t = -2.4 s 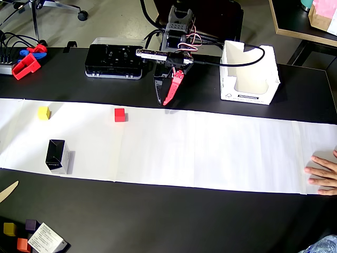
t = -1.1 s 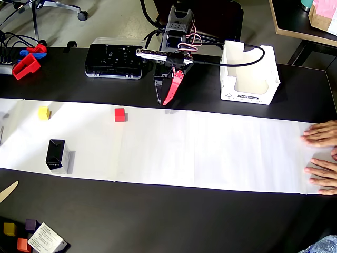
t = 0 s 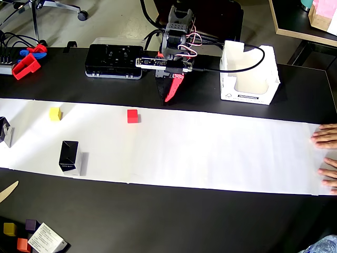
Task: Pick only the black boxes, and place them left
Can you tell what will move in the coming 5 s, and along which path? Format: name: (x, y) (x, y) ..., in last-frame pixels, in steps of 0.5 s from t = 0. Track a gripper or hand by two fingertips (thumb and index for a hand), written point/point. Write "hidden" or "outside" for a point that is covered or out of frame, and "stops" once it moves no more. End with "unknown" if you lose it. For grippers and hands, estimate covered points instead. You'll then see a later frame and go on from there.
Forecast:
black and white box: (71, 158) (78, 159) (85, 161) (93, 161) (102, 162) (112, 163) (122, 164) (135, 166) (146, 166) (150, 168) (182, 132)
black and white box: (3, 132) (7, 133) (12, 134) (18, 135) (25, 136) (33, 137) (42, 138) (53, 139) (62, 140) (73, 141) (85, 142)
black and white box: hidden hidden hidden hidden hidden hidden hidden hidden (1, 148) (3, 147) (12, 148)
red cube: (133, 116) (140, 117) (147, 118) (154, 119) (163, 119) (171, 120) (180, 121) (192, 122) (202, 123) (213, 123) (224, 124)
yellow cube: (55, 114) (62, 115) (68, 116) (75, 116) (83, 117) (91, 118) (100, 118) (111, 120) (121, 120) (132, 121) (143, 121)
green cube: hidden hidden hidden (0, 124) (3, 124) (8, 125) (15, 126) (25, 127) (33, 128) (43, 129) (54, 129)
hand on the left: (336, 157)/(324, 159) outside outside outside (327, 140)/(325, 150) (332, 144)/(331, 153) (336, 147)/(335, 155) (336, 143)/(335, 152) outside outside outside
hand on the right: (335, 154)/(315, 145) (336, 153)/(322, 144) (336, 151)/(329, 144) (336, 149)/(331, 143) outside outside (334, 139)/(322, 129) (336, 138)/(333, 129) (335, 131)/(324, 113) (336, 136)/(329, 122) (336, 127)/(329, 111)
gripper: (165, 102)/(165, 102) (165, 102)/(170, 103) (165, 93)/(193, 96) (165, 79)/(203, 83) (154, 84)/(195, 91) (132, 99)/(174, 109) (115, 117)/(157, 126) (110, 144)/(151, 153) (127, 169)/(166, 175) (145, 177)/(158, 179) (170, 135)/(183, 138)

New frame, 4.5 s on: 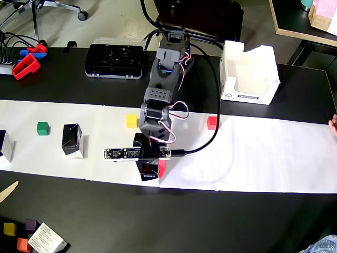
black and white box: (150, 168) (182, 132) (228, 100) (254, 54) (256, 58) (253, 68) stops
black and white box: (73, 141) (85, 142) (96, 143) (106, 143) (115, 144) (124, 145) (135, 146) (148, 147) (158, 148) (167, 149) (178, 150)
black and white box: (3, 147) (12, 148) (21, 149) (29, 149) (38, 150) (45, 151) (54, 152) (66, 153) (76, 154) (84, 155) (96, 157)
red cube: (213, 123) (224, 124) (235, 125) (244, 125) (253, 126) (261, 127) (269, 127) (279, 128) (288, 129) (295, 130) (304, 132)
yellow cube: (132, 121) (143, 121) (154, 122) (164, 123) (173, 124) (182, 124) (191, 125) (203, 126) (212, 127) (221, 128) (231, 129)
green cube: (43, 129) (54, 129) (63, 130) (73, 130) (81, 132) (90, 132) (99, 133) (110, 134) (120, 135) (129, 135) (139, 137)
hand on the right: (336, 136)/(329, 122) (336, 127)/(329, 111) (336, 131)/(328, 115) (336, 133)/(332, 123) (336, 118)/(335, 108) (336, 124)/(332, 110) (336, 128)/(334, 118) (336, 126)/(331, 106) (336, 126)/(331, 105) (336, 124)/(335, 112) (336, 130)/(333, 112)
gripper: (145, 177)/(158, 179) (170, 135)/(183, 138) (222, 110)/(236, 110) (252, 63)/(265, 60) (251, 63)/(263, 60) (250, 64)/(276, 59) (241, 69)/(273, 56) (212, 83)/(252, 77) (172, 86)/(214, 89) (162, 111)/(204, 116) (165, 142)/(205, 145)

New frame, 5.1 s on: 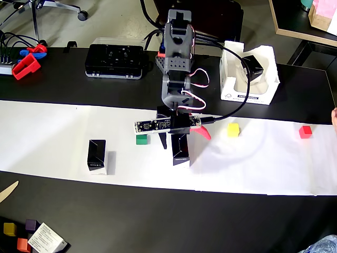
black and white box: (181, 150) (187, 151) (213, 146) (245, 125) (267, 93) (254, 63) (239, 65) (236, 66) stops
black and white box: (98, 157) (103, 158) (110, 159) (120, 160) (127, 160) (134, 162) (145, 163) (153, 164) (164, 166) (177, 167) (189, 167)
red cube: (305, 132) (310, 133) (315, 134) (322, 134) (327, 134) (331, 134) (311, 98) stops
yellow cube: (233, 130) (238, 131) (245, 132) (253, 132) (259, 133) (265, 134) (274, 135) (281, 136) (289, 137) (299, 138) (307, 138)
green cube: (142, 138) (147, 138) (154, 139) (163, 140) (170, 140) (177, 141) (187, 143) (194, 143) (205, 145) (216, 146) (226, 146)
hand on the right: (336, 132)/(332, 112) outside outside (335, 108)/(327, 102) (336, 117)/(332, 111) (334, 138)/(324, 128) (317, 107)/(309, 99) (336, 128)/(333, 124) outside (335, 126)/(329, 107) (336, 126)/(335, 115)
gripper: (169, 146)/(209, 147) (176, 152)/(215, 152) (203, 153)/(214, 154) (239, 130)/(251, 130) (262, 91)/(273, 88) (247, 67)/(256, 63) (229, 67)/(248, 60) (228, 65)/(254, 49) (204, 71)/(239, 62) (181, 69)/(222, 69) (182, 86)/(225, 87)

